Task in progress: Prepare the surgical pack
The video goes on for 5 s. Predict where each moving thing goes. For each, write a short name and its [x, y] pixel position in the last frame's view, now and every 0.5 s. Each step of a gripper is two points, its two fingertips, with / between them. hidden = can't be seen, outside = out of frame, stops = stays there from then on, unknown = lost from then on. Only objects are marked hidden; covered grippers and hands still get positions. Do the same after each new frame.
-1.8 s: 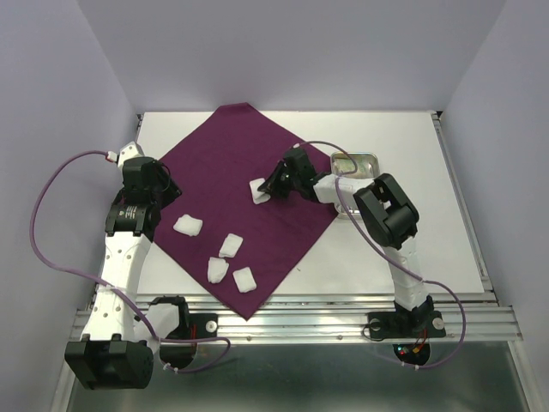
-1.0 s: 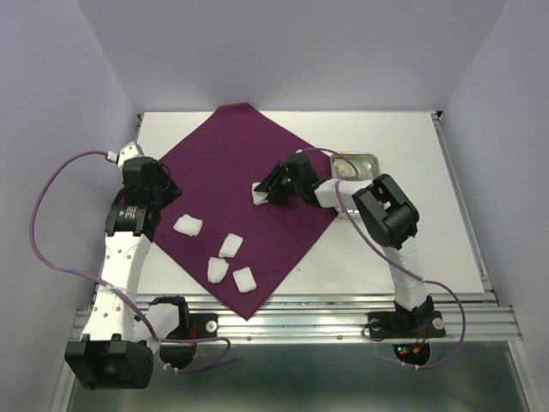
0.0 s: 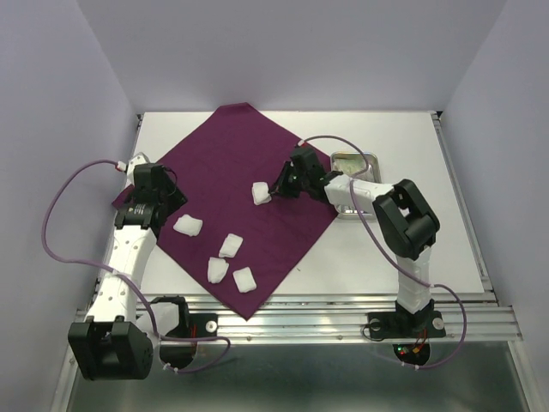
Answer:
white gauze pad: [188, 225] [188, 225] [188, 225] [189, 225] [192, 215] [196, 203] [214, 191] [232, 190] [250, 189] [261, 189] [261, 192]
left gripper: [187, 202]/[185, 198] [190, 215]/[193, 210] [188, 230]/[197, 219] [190, 231]/[196, 223] [192, 221]/[196, 216] [195, 209]/[197, 205] [212, 197]/[214, 193] [230, 195]/[231, 191] [247, 193]/[249, 190] [258, 193]/[259, 190] [256, 198]/[260, 195]
right gripper: [269, 191]/[271, 194] [263, 195]/[265, 198] [262, 196]/[264, 199] [261, 189]/[264, 192] [267, 188]/[270, 191] [276, 189]/[278, 192] [299, 191]/[302, 193] [301, 193]/[304, 195] [303, 195]/[306, 198] stops

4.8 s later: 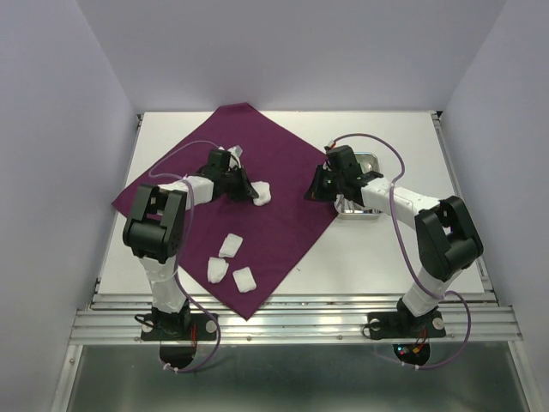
left gripper: [256, 197]/[258, 195] [255, 199]/[263, 195] [250, 198]/[260, 194] [255, 195]/[262, 191] [260, 191]/[264, 189] [260, 173]/[263, 170] [239, 171]/[242, 168] [205, 184]/[207, 182] [197, 185]/[199, 182] [194, 185]/[196, 182] [190, 187]/[193, 185]
right gripper: [305, 197]/[307, 199] [305, 197]/[307, 199] [305, 197]/[310, 200] [305, 196]/[310, 199] [306, 195]/[311, 198] [306, 195]/[311, 198] [297, 191]/[303, 195] [261, 228]/[271, 229] [240, 252]/[252, 255] [231, 250]/[245, 253] [231, 245]/[236, 247]

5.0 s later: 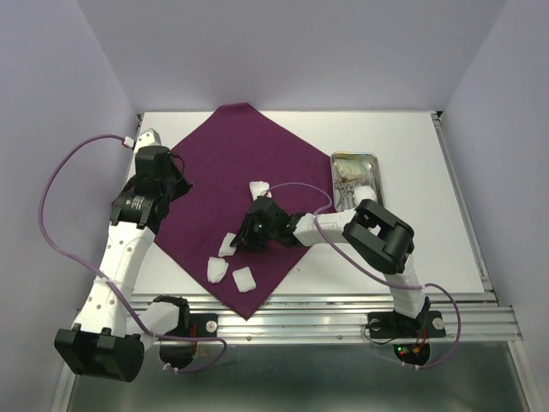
white gauze pad: hidden hidden [261, 193] [261, 193] [261, 193] [261, 193] [261, 193] [261, 193] [259, 193] [258, 191] [288, 177]
white gauze pad: [261, 192] hidden [261, 192] [261, 192] [261, 192] [261, 192] [261, 192] [261, 192] [259, 192] [258, 190] [288, 176]
white gauze pad: [229, 245] [230, 226] [254, 185] [257, 188] [259, 191] [260, 191] [260, 192] [259, 192] [258, 192] [258, 190] [287, 176]
right gripper: [231, 245]/[236, 247] [232, 223]/[235, 225] [255, 183]/[256, 185] [257, 185]/[259, 188] [260, 186]/[263, 189] [261, 187]/[269, 190] [262, 187]/[275, 190] [259, 188]/[273, 193] [259, 190]/[268, 194] [261, 186]/[264, 189] [291, 173]/[293, 176]

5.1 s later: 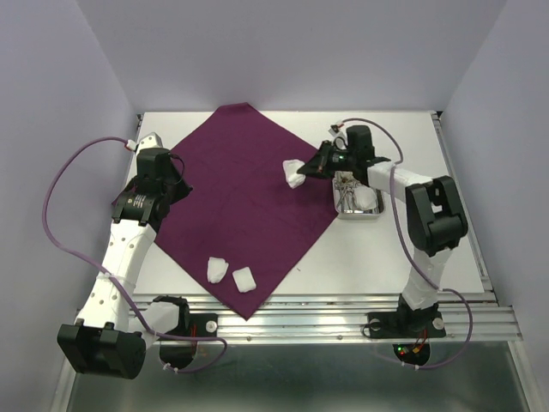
white gauze pad: [294, 174] [340, 183] [344, 195] stops
white gauze pad: [294, 173] [340, 182] [344, 194] stops
white gauze pad: [293, 173] [340, 181] [344, 194] stops
right gripper: [297, 171]/[298, 173] [341, 179]/[344, 182] [346, 191]/[348, 194] [348, 192]/[354, 196] [348, 187]/[355, 191] [343, 190]/[345, 192] [342, 188]/[344, 190] [347, 178]/[352, 182] [348, 173]/[357, 178] [350, 167]/[362, 174] [357, 156]/[371, 163]

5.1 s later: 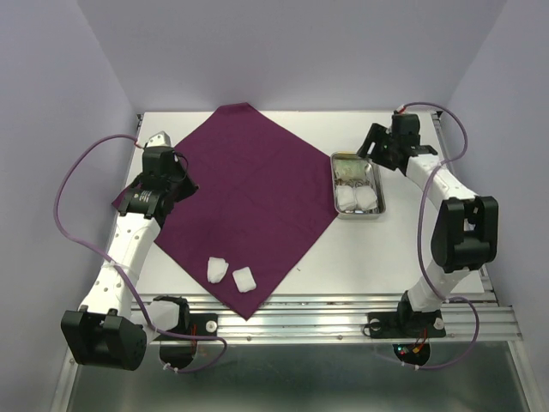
left gripper: [197, 189]/[199, 186] [192, 194]/[194, 191] [179, 187]/[181, 185] [178, 191]/[180, 188] [179, 194]/[180, 191] [180, 196]/[182, 193] stops
right gripper: [358, 154]/[372, 161] [272, 221]/[284, 223] [228, 270]/[244, 265] [219, 269]/[236, 262] [215, 269]/[231, 263] [211, 270]/[225, 265] [213, 270]/[222, 266] [211, 269]/[227, 264] [214, 269]/[223, 266] [221, 265]/[224, 266] [231, 262]/[233, 263]

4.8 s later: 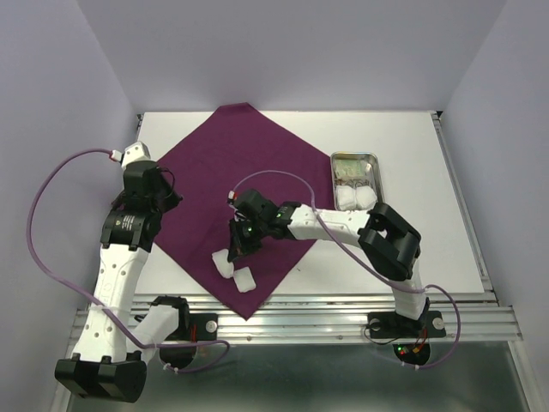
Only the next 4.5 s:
white gauze pad: [223, 263] [231, 269] [240, 276] [244, 277] [243, 278] [247, 265] [254, 242] [268, 219] [310, 194] [352, 169]
white gauze pad: [244, 280] [244, 280] [244, 280] [244, 280] [244, 280] [248, 266] [255, 243] [269, 220] [310, 195] [352, 170]
right gripper: [228, 260]/[231, 261] [236, 267]/[238, 268] [243, 273]/[246, 274] [246, 276]/[257, 273] [243, 280]/[257, 275] [247, 268]/[259, 263] [257, 244]/[263, 243] [272, 220]/[275, 222] [313, 194]/[315, 197] [354, 169]/[356, 172]

